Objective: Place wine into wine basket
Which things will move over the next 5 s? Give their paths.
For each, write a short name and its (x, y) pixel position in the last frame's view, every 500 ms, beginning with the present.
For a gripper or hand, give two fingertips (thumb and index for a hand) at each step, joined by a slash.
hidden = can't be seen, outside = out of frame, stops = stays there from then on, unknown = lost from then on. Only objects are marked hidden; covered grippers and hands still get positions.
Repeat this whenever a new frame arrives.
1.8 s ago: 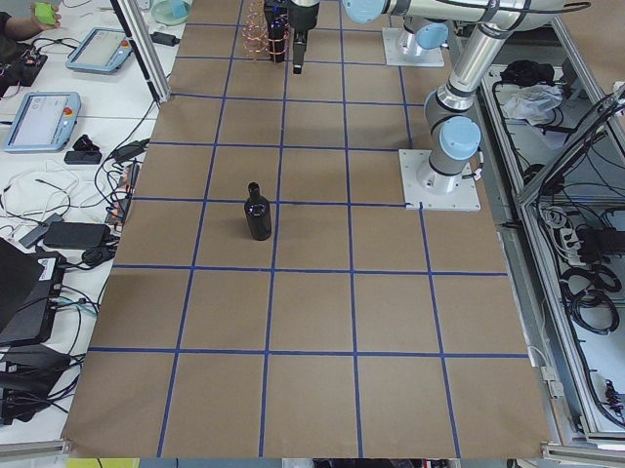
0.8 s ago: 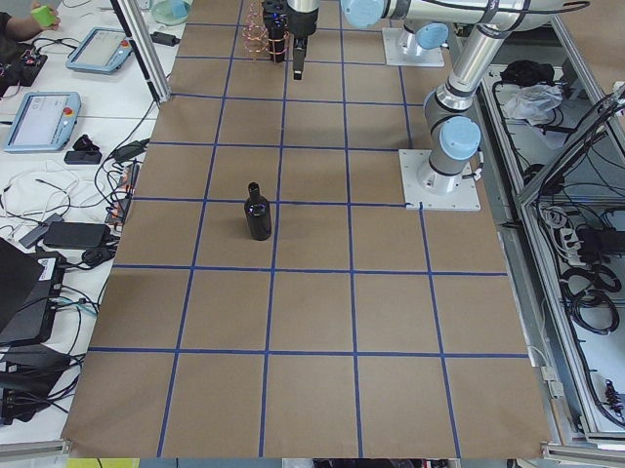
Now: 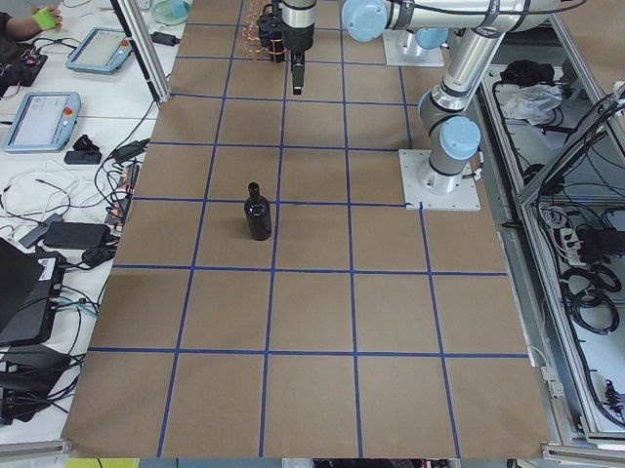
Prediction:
human hand: (33, 9)/(56, 12) (38, 13)/(59, 15) (44, 17)/(62, 18) (42, 18)/(59, 18) (42, 19)/(58, 17) (43, 20)/(59, 16) (45, 21)/(61, 15) (44, 22)/(65, 21) (44, 23)/(68, 27) (44, 23)/(66, 25) (44, 22)/(64, 22)
robot's left gripper: (297, 95)/(297, 74) (297, 96)/(296, 75) (298, 96)/(297, 74) (299, 92)/(298, 71) (289, 105)/(291, 84) (272, 153)/(275, 128) (250, 190)/(255, 163) (248, 203)/(252, 177) (249, 205)/(253, 183) (249, 205)/(253, 186) (252, 202)/(254, 193)

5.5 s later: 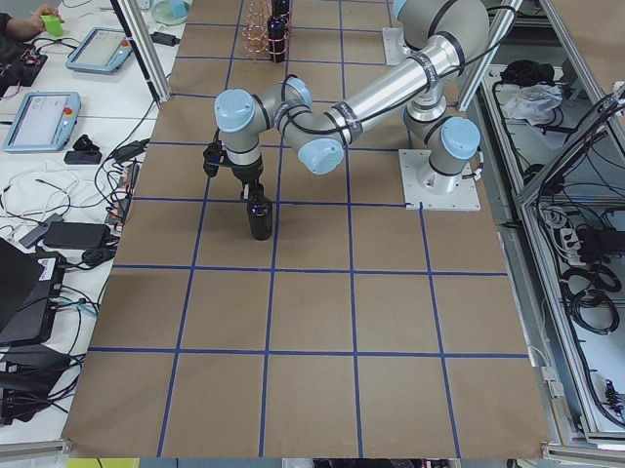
dark wine bottle: (259, 214) (258, 214) (257, 211) (254, 204) (251, 195) (261, 149) (271, 107) (291, 103) (312, 99) (328, 96) (331, 98)
green cube: (53, 25) (52, 20) (52, 17) (51, 19) (51, 22) (51, 24) (51, 25) (52, 20) (54, 15) stops
robot's left gripper: (254, 203)/(256, 194) (253, 207)/(256, 188) (255, 208)/(258, 185) (259, 202)/(261, 192) (254, 182)/(255, 174) (252, 125)/(254, 117) (277, 91)/(278, 84) (311, 75)/(311, 68) (328, 80)/(329, 73) (330, 82)/(331, 76) (330, 85)/(330, 79)

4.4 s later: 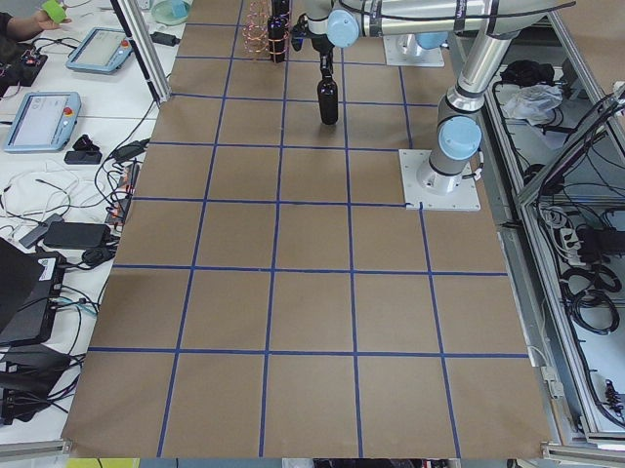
robot's left gripper: (330, 81)/(331, 75) (330, 84)/(330, 78) (330, 85)/(331, 78) (329, 80)/(330, 62) (314, 74)/(313, 54) (291, 96)/(288, 76) (287, 108)/(289, 88) (291, 108)/(293, 88) stops
robot's right gripper: outside outside outside outside outside outside (306, 21)/(310, 7) (320, 55)/(324, 40) (333, 75)/(336, 59) (335, 86)/(338, 70) (333, 86)/(336, 73)

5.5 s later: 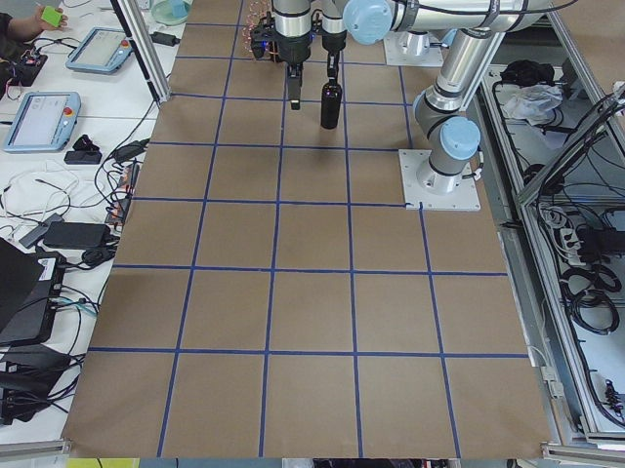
dark wine bottle: (331, 98) (324, 66) (324, 23) hidden hidden hidden hidden hidden hidden hidden hidden
robot's left gripper: (296, 110)/(298, 89) (297, 108)/(299, 87) (298, 90)/(298, 69) (300, 79)/(300, 58) stops
robot's right gripper: (333, 83)/(334, 77) (325, 48)/(326, 43) outside outside outside outside outside outside outside outside outside

